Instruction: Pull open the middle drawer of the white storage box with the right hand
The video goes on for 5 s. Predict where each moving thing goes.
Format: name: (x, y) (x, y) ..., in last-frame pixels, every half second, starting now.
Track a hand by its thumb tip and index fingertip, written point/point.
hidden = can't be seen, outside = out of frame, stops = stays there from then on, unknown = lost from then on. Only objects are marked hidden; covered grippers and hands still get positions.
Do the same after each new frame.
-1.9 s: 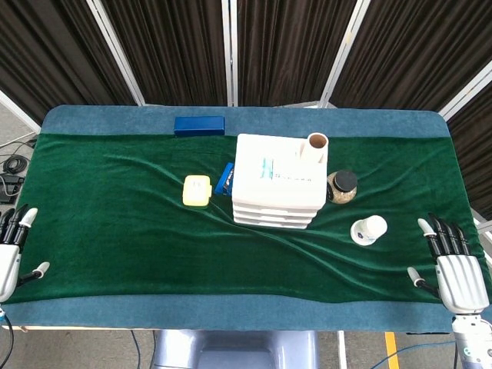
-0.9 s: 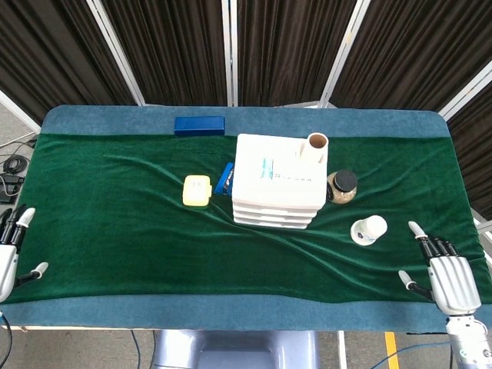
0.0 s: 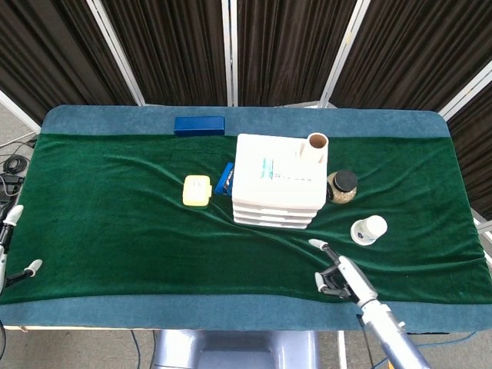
right robot hand: (317, 274)/(310, 241) (288, 261)/(284, 231) (271, 254)/(269, 226) (265, 250)/(265, 223) (261, 247)/(261, 221) (259, 244)/(258, 217) (263, 243)/(262, 217) (263, 244)/(264, 217) (261, 242)/(260, 219) (262, 244)/(259, 222) (263, 248)/(254, 230)

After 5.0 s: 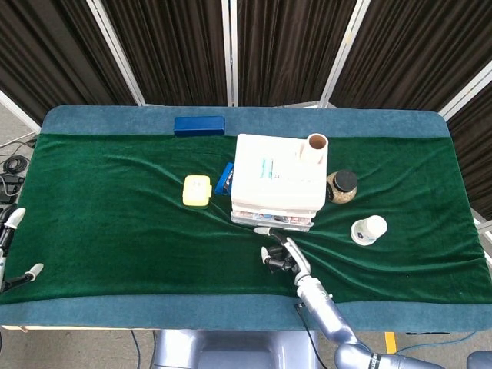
translucent middle drawer with colorful items: (274, 198) (274, 198) (274, 198) (274, 198) (274, 198) (274, 204) (274, 214) (276, 223) (278, 226) (278, 230) (278, 232)
right robot hand: (263, 248)/(254, 230) (269, 252)/(261, 231) (275, 254)/(265, 231) (283, 245)/(273, 221) (285, 242)/(278, 221) (286, 243)/(278, 227) (288, 249)/(280, 238) (293, 257)/(284, 247) (296, 259)/(287, 250) (299, 260)/(291, 252) (302, 260)/(294, 243)

